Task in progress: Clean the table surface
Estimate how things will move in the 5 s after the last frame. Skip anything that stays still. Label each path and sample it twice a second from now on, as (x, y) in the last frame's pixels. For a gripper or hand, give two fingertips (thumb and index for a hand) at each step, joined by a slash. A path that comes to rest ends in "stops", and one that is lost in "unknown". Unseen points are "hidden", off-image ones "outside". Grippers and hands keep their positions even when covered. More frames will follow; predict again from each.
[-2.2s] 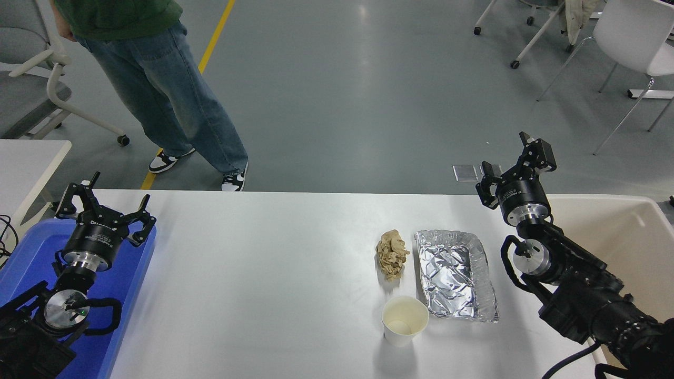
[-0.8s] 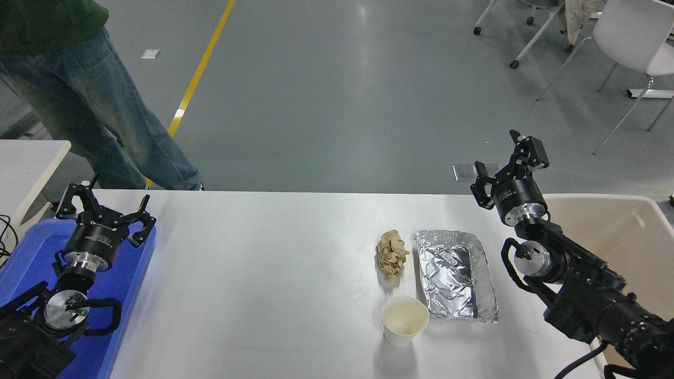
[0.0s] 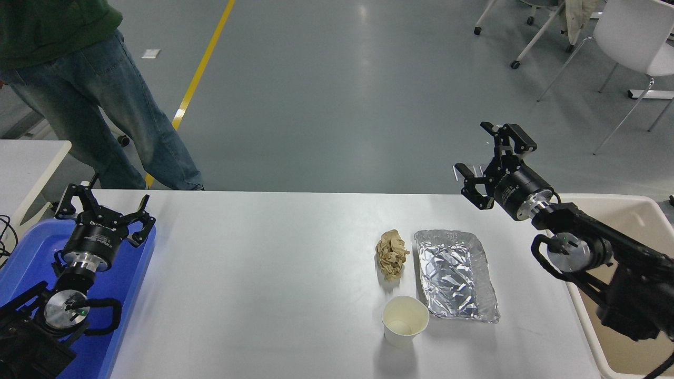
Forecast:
robot's right gripper: (481, 121)/(458, 160) (430, 175)/(432, 211) (404, 235)/(426, 253) (399, 282)/(428, 284) (408, 310)/(437, 304) (417, 307)/(447, 302) (429, 291)/(465, 291) (435, 295)/(474, 302) (395, 304)/(432, 311) (386, 309)/(423, 308) (394, 310)/(412, 308)

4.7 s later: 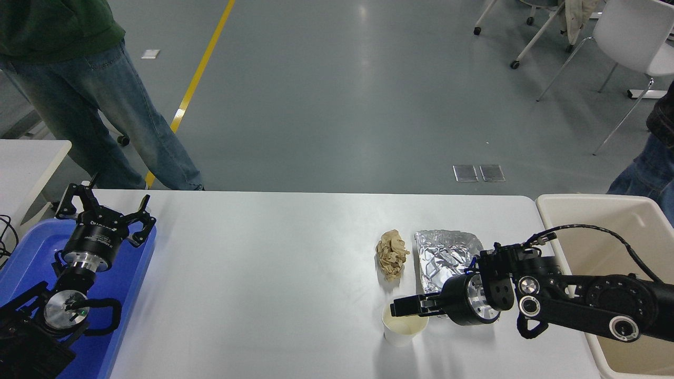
white paper cup: (404, 320) (403, 320) (396, 310) (405, 295) (448, 259) (501, 222) (557, 189) (620, 177) (650, 205) (655, 236) (654, 256)
robot's right gripper: (388, 310)/(423, 308) (398, 314)/(408, 311) (404, 306)/(404, 306) (418, 291)/(418, 291) (464, 252)/(464, 252) (522, 212)/(522, 212) (582, 183)/(582, 183) (646, 179)/(646, 179) outside outside outside

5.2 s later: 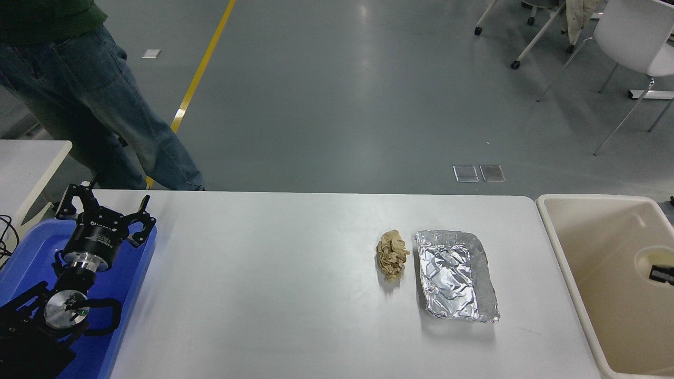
white paper cup: (653, 265) (641, 277) (621, 290) (597, 305) hidden hidden hidden hidden hidden hidden hidden
robot's right gripper: (673, 269)/(673, 269) (652, 282)/(652, 282) (639, 275)/outside (636, 267)/outside (639, 254)/outside (638, 227)/outside (616, 208)/(635, 242) (588, 180)/(588, 217) (556, 167)/(544, 206) (516, 191)/(517, 228) (499, 213)/(520, 242)

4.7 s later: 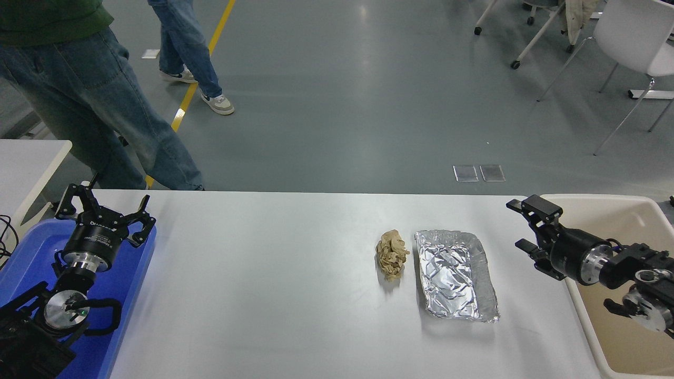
aluminum foil tray: (455, 275) (455, 275) (455, 275) (455, 275) (455, 275) (455, 275) (452, 275) (451, 277) (467, 259) (496, 244) (537, 216)
right hand: outside outside outside outside (45, 57)/(55, 77) (148, 39)/(158, 47) outside outside outside outside outside
robot's right gripper: (509, 201)/(516, 237) (484, 221)/(511, 245) (457, 247)/(490, 253) (452, 276)/(486, 272) (451, 274)/(485, 269) (455, 271)/(474, 269) (470, 272)/(470, 272) (467, 268)/(467, 268) (489, 247)/(489, 247) (516, 236)/(516, 236) (559, 210)/(559, 210)

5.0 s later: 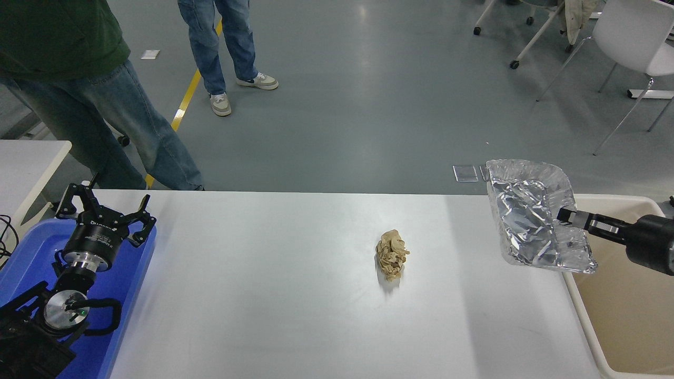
aluminum foil tray: (538, 216) (596, 201) (630, 228) (642, 248) (642, 259) (635, 276) hidden hidden hidden hidden hidden
robot's right gripper: (561, 209)/(561, 209) (621, 205)/(621, 205) (660, 239)/(660, 239) (671, 261)/(671, 261) outside (670, 268)/outside outside outside outside/(671, 252) (595, 169)/(564, 201) (552, 164)/(519, 194)

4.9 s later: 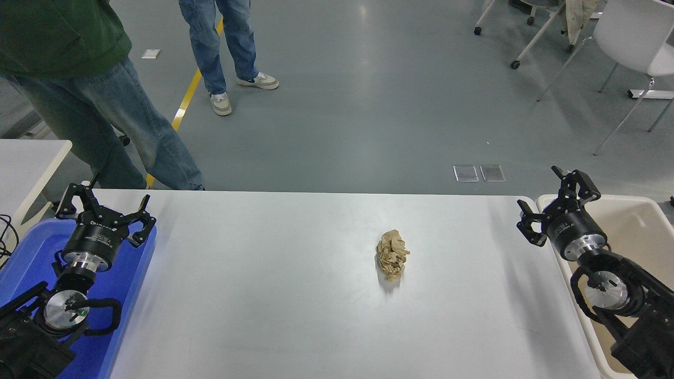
robot's right gripper: (554, 164)/(521, 194) (553, 164)/(521, 194) (553, 157)/(528, 193) (509, 174)/(502, 213) (448, 210)/(463, 241) (413, 238)/(442, 253) (391, 231)/(423, 242) (366, 240)/(400, 238) (353, 243)/(388, 232) (359, 242)/(394, 229) (360, 255)/(395, 242)

